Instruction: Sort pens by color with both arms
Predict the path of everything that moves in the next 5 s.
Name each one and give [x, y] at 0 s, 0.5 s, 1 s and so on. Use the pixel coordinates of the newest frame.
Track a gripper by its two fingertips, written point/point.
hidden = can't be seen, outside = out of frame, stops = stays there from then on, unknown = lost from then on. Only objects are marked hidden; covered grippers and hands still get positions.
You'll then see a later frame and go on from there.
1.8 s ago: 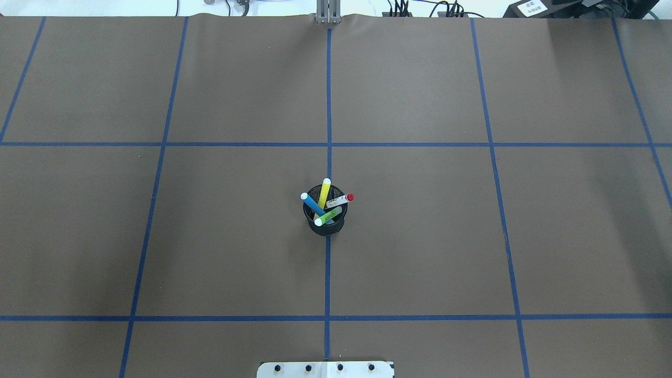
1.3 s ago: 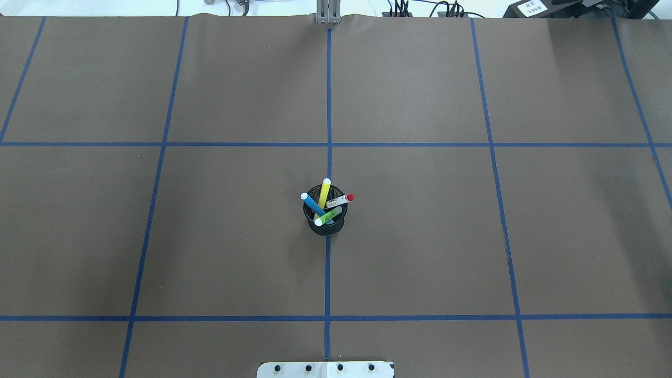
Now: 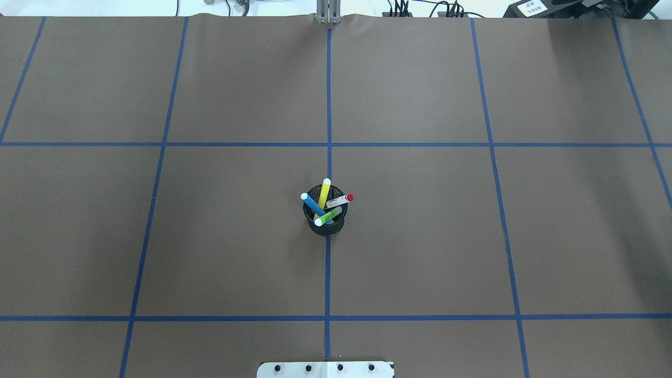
robot's left gripper: outside outside outside outside/[14, 76] outside/[30, 83] stops
robot's right gripper: outside [669, 83]/outside [588, 60]/[623, 45] [491, 65]/[532, 55] [405, 99]/[452, 89] [313, 125]/[362, 121] [281, 158]/[323, 153] [289, 188]/[319, 183] [293, 201]/[318, 195] [296, 201]/[318, 196] [300, 202]/[319, 197]

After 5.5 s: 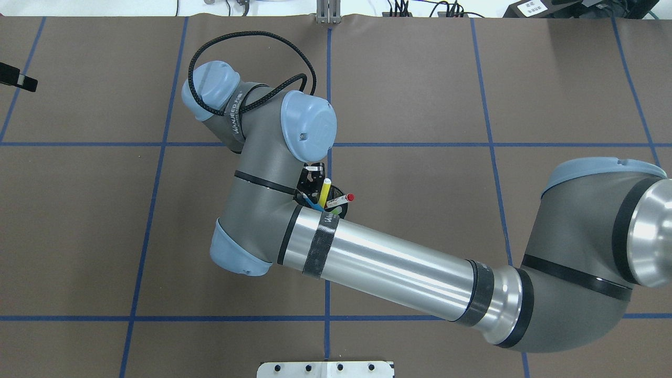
blue pen: [314, 206] [315, 203] [313, 182] [311, 166] hidden hidden hidden hidden hidden [390, 110] hidden
robot's left gripper: outside/[33, 86] outside/[33, 86] outside/[33, 86] outside/[34, 85] outside/[35, 85] outside/[36, 85] [8, 82]/[44, 90] [12, 85]/[47, 92] [13, 84]/[48, 92] [14, 83]/[50, 90] [32, 68]/[68, 72]
robot's right gripper: [304, 203]/[317, 200] [305, 199]/[312, 197] [302, 179]/[310, 177] [300, 134]/[309, 132] [316, 81]/[325, 79] [352, 64]/[360, 63] [378, 74]/[385, 73] [385, 86]/[392, 85] [388, 98]/[396, 97] [367, 100]/[403, 97] [364, 86]/[401, 83]

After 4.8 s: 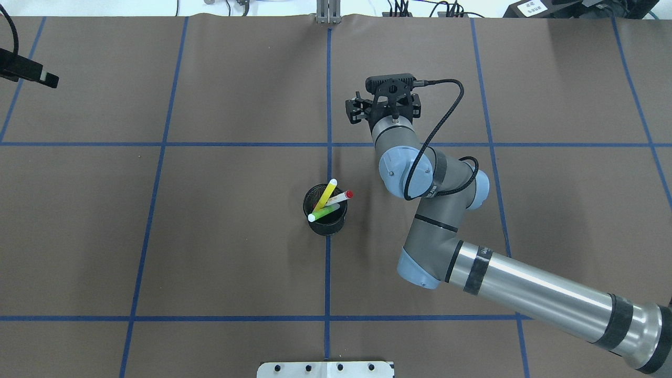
robot's left gripper: [20, 76]/[56, 82] [50, 69]/[86, 70] [110, 79]/[153, 80] [181, 116]/[230, 114] [274, 155]/[322, 149] [333, 179]/[374, 172] [333, 191]/[371, 184] [337, 193]/[360, 190] [339, 194]/[354, 192] [337, 195]/[352, 193] [336, 195]/[348, 193]
robot's right gripper: [360, 94]/[398, 90] [377, 79]/[415, 76] [405, 70]/[445, 65] [461, 61]/[497, 51] [504, 68]/[538, 56] [519, 74]/[551, 62] stops

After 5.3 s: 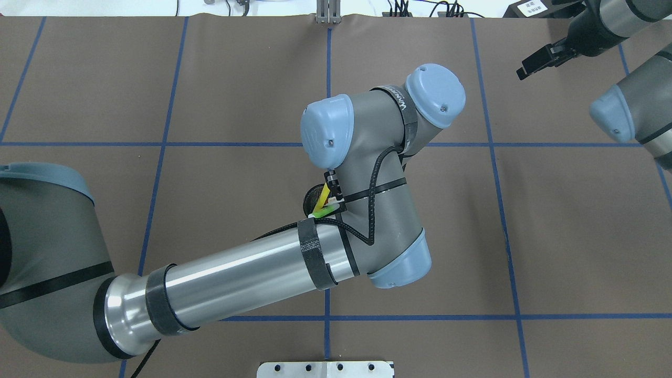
white pen with red cap: [336, 200] hidden hidden hidden hidden [346, 67] [347, 70] [347, 81] [346, 91] stops
robot's left gripper: [337, 195]/[345, 194] [341, 194]/[349, 192] [343, 175]/[353, 174] [332, 138]/[343, 137] [339, 97]/[348, 97] [340, 68]/[348, 68] [340, 67]/[348, 67] [334, 77]/[341, 78] [335, 86]/[344, 88] [329, 84]/[357, 89] [319, 83]/[356, 92]

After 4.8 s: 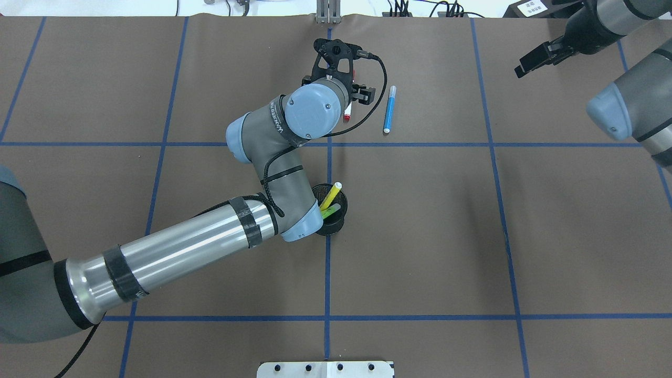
robot's left gripper: [324, 80]/[361, 88] [310, 89]/[349, 98] [269, 104]/[314, 114] [191, 93]/[240, 106] [120, 68]/[168, 85] [94, 58]/[143, 76] [91, 52]/[141, 71] stops
robot's right gripper: [518, 73]/[551, 61] [515, 70]/[549, 59] [497, 65]/[536, 58] [422, 84]/[468, 87] [349, 133]/[399, 143] [315, 162]/[361, 172] [306, 194]/[349, 199] [307, 213]/[334, 216] [304, 217]/[327, 219] [306, 219]/[325, 222] [309, 221]/[326, 223]

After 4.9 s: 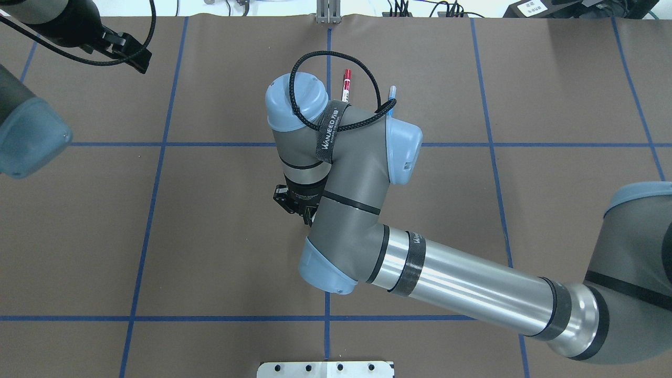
green pen: hidden hidden [323, 213] [325, 204] [325, 166] hidden hidden hidden [317, 103] stops
yellow pen: hidden hidden hidden [328, 216] [320, 215] hidden hidden hidden [316, 203] [316, 203] hidden
robot's left gripper: [94, 48]/[143, 67] [94, 48]/[143, 67] [95, 49]/[145, 67] [96, 50]/[146, 68] [98, 52]/[147, 70] [99, 54]/[148, 71] [99, 57]/[149, 73] stops
robot's right gripper: [308, 221]/[325, 223] [309, 221]/[325, 223] [312, 221]/[322, 223] [316, 218]/[325, 219] [320, 175]/[330, 176] [316, 120]/[325, 120] [297, 85]/[305, 85] [306, 96]/[313, 95] [312, 115]/[318, 115] [310, 114]/[318, 114] [297, 108]/[324, 107]

